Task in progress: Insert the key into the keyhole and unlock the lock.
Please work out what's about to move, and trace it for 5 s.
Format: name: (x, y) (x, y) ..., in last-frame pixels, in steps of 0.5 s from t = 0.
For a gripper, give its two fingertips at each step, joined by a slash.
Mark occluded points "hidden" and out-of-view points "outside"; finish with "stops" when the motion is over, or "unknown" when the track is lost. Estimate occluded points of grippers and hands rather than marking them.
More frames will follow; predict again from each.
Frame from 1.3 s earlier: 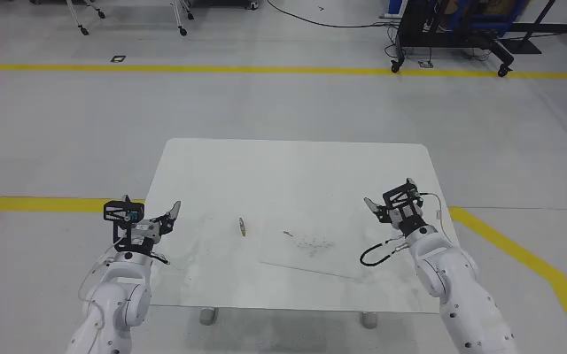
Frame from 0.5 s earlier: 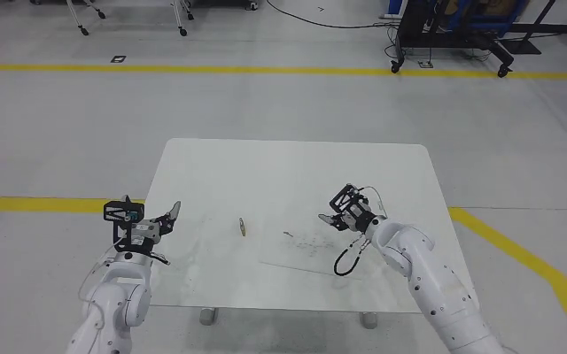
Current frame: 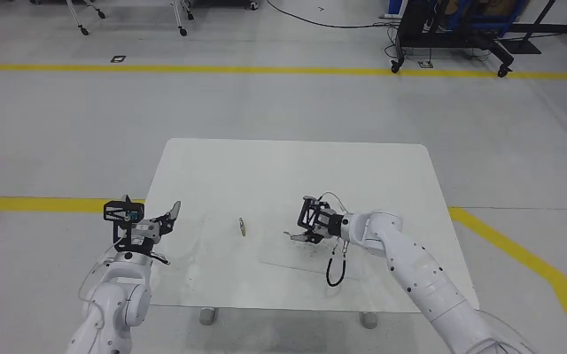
small silver key: (288, 234) hidden hidden hidden hidden hidden hidden hidden hidden (291, 206) (283, 204)
robot's left gripper: (126, 197)/(183, 203) (126, 197)/(183, 203) (126, 197)/(183, 203) (126, 197)/(183, 203) (172, 193)/(223, 220) (239, 188)/(268, 230) (251, 192)/(273, 235) (258, 198)/(277, 241) (242, 177)/(273, 216) (177, 170)/(225, 201) (179, 167)/(230, 192)
robot's right gripper: (292, 241)/(307, 197) (285, 240)/(287, 224) (281, 233)/(281, 232) (280, 227)/(280, 226) (280, 227)/(280, 226) (280, 227)/(280, 226) (289, 226)/(290, 226) (295, 227)/(295, 227) (292, 221)/(292, 221) (286, 209)/(286, 209) (286, 202)/(286, 202)

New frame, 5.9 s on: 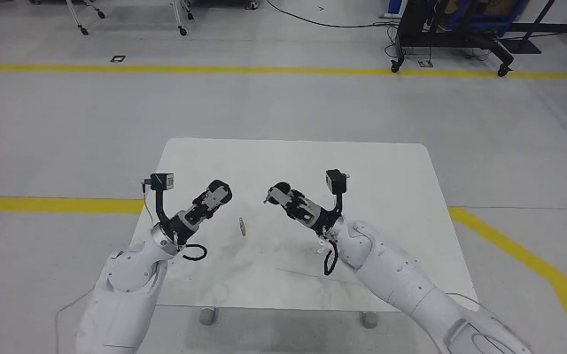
small silver key: (267, 199) (264, 192) (264, 194) (261, 192) (259, 192) (258, 192) (257, 193) (255, 194) (256, 205) (257, 212) (263, 207)
robot's left gripper: (227, 186)/(223, 191) (250, 191)/(251, 194) (260, 197)/(263, 200) (259, 193)/(259, 193) (252, 188)/(252, 188) (249, 189)/(255, 192) (254, 190)/(254, 190) (253, 190)/(253, 190) (251, 202)/(251, 203) (254, 206)/(254, 206) (255, 206)/(256, 206)
robot's right gripper: (271, 189)/(271, 189) (268, 180)/(268, 180) (268, 181)/(267, 181) (263, 184)/(263, 184) (262, 189)/(262, 189) (261, 190)/(261, 190) (260, 190)/(260, 190) (266, 193)/(259, 189) (266, 211)/(264, 205) (259, 214)/(259, 213) (258, 215)/(258, 215)

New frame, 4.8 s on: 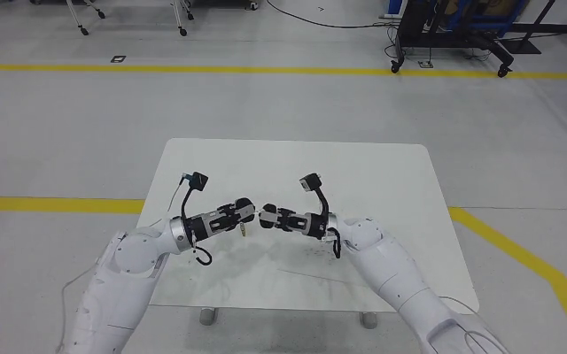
small silver key: (259, 212) (268, 201) (296, 185) (302, 182) stops
robot's left gripper: (256, 207)/(256, 207) (244, 199)/(253, 206) (228, 211)/(265, 230) (230, 215)/(261, 226) (234, 215)/(256, 223) (240, 220)/(241, 220) (242, 221)/(243, 221) (241, 225)/(242, 226) (236, 224)/(247, 231) (235, 224)/(246, 231) (238, 227)/(239, 227)
robot's right gripper: (259, 214)/(258, 214) (271, 203)/(271, 203) (304, 186)/(304, 186) stops

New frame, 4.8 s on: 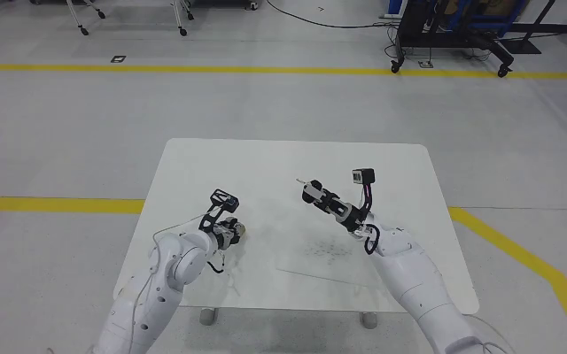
small silver key: (302, 182) (302, 182) (302, 182) (289, 168) (283, 169) (272, 175) (258, 183) (246, 189) (249, 184) stops
brass padlock: (241, 228) (245, 219) (241, 196) (251, 197) (247, 184) (242, 172) (239, 170) stops
robot's left gripper: (238, 226)/(238, 226) (243, 213)/(243, 213) (240, 186)/(241, 186) (251, 190)/(251, 189) (250, 178)/(250, 177) (248, 167)/(248, 167) (238, 161)/(238, 161) stops
robot's right gripper: (304, 186)/(304, 186) (304, 186)/(304, 186) (304, 186)/(304, 186) (291, 172)/(291, 172) (291, 167)/(291, 167) (273, 177)/(273, 177) (260, 188)/(260, 188) (249, 192)/(249, 192) (250, 186)/(250, 186) stops

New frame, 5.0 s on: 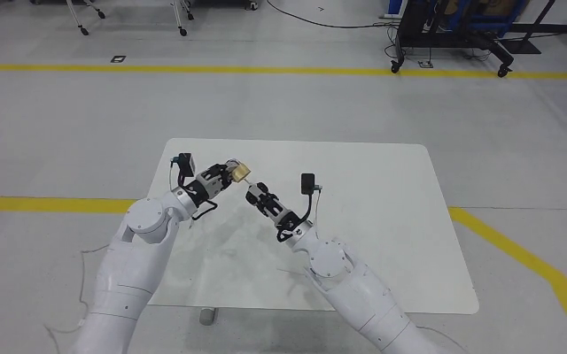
small silver key: (248, 182) (249, 181) (248, 180) (246, 179) (246, 180) (246, 181) (247, 183) (247, 186) (254, 196) (267, 211) (279, 226)
brass padlock: (238, 170) (240, 171) (241, 172) (239, 170) (238, 170) (238, 171) (239, 172) (240, 174) (248, 184) (262, 199) (275, 214)
robot's left gripper: (240, 162)/(240, 162) (243, 165)/(243, 164) (243, 165)/(243, 165) (239, 161)/(239, 160) (240, 159)/(240, 159) (241, 161)/(241, 161) (243, 162)/(243, 162) (244, 163)/(244, 163) (244, 165)/(244, 165) (241, 164)/(241, 163) (268, 187)/(268, 186)
robot's right gripper: (250, 186)/(250, 186) (250, 184)/(250, 184) (250, 180)/(250, 180) (252, 176)/(259, 190) (258, 182)/(247, 208) (250, 185)/(241, 202) (249, 181)/(243, 192) (247, 185)/(247, 186) (256, 185)/(256, 185) (260, 175)/(245, 197) (355, 161)/(312, 183)

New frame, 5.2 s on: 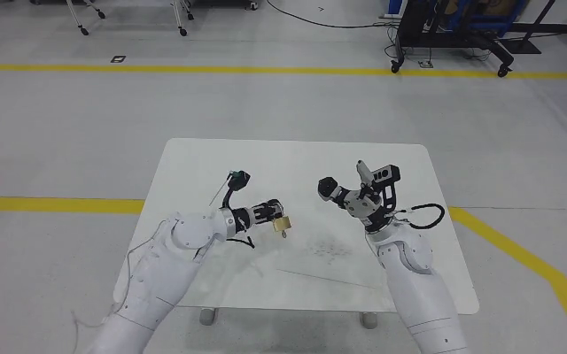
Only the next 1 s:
small silver key: (283, 232) (279, 235) (274, 239)
robot's left gripper: (283, 207)/(283, 207) (283, 224)/(297, 222) (256, 193)/(280, 184)

